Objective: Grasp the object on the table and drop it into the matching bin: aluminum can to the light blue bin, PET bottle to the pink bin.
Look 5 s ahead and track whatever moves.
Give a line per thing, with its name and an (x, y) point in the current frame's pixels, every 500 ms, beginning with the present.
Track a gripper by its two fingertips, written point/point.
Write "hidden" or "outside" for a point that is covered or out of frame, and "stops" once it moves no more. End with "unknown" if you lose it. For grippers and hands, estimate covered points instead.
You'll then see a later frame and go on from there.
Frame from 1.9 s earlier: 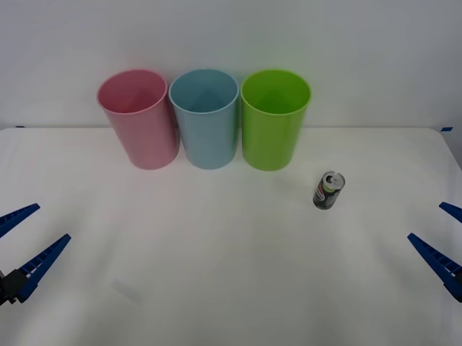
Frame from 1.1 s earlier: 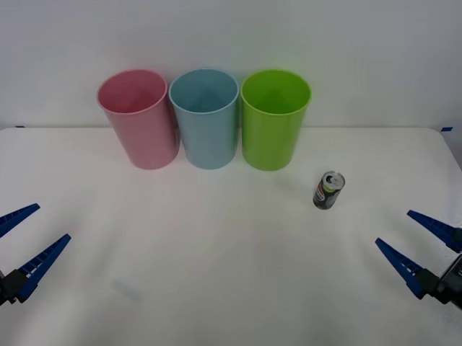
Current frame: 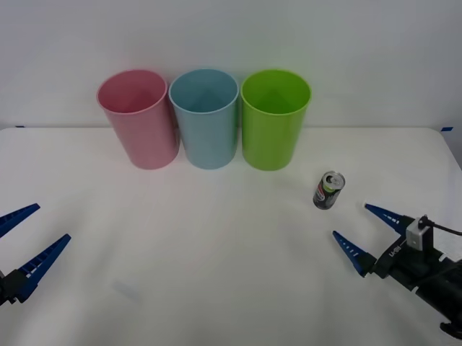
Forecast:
black soda can: (328, 190) (328, 190) (328, 190) (328, 190) (328, 190) (327, 191) (325, 193) (321, 191) (309, 181) (294, 160) (272, 116)
robot's right gripper: (339, 232)/(369, 207) (325, 221)/(356, 200) (319, 213)/(352, 194) (309, 201)/(341, 184) (304, 195)/(336, 179) (307, 191)/(330, 180) (317, 186)/(319, 184) (315, 186)/(317, 185) (306, 178)/(308, 176) (282, 160)/(284, 158) (257, 116)/(259, 114)

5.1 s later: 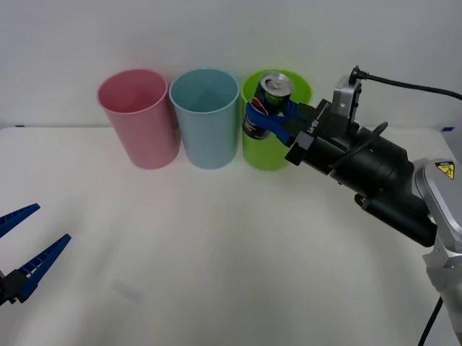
black soda can: (266, 105) (242, 72) (217, 52) (202, 48) (197, 47) (197, 47) hidden hidden hidden hidden hidden
robot's right gripper: (250, 100)/(253, 97) (224, 66)/(227, 64) (205, 42)/(208, 40) (187, 39)/(190, 38) (185, 40)/(188, 39) (175, 44)/(201, 33) (172, 52)/(213, 33) (192, 70)/(232, 46) (236, 109)/(274, 82) (286, 154)/(318, 123) (331, 201)/(362, 168)

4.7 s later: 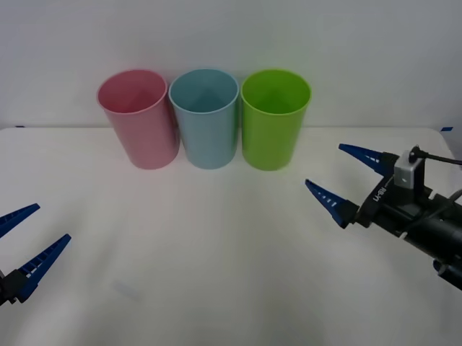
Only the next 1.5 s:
robot's right gripper: (303, 171)/(334, 140) (346, 213)/(377, 180) (379, 240)/(411, 207) (390, 255)/(423, 222)

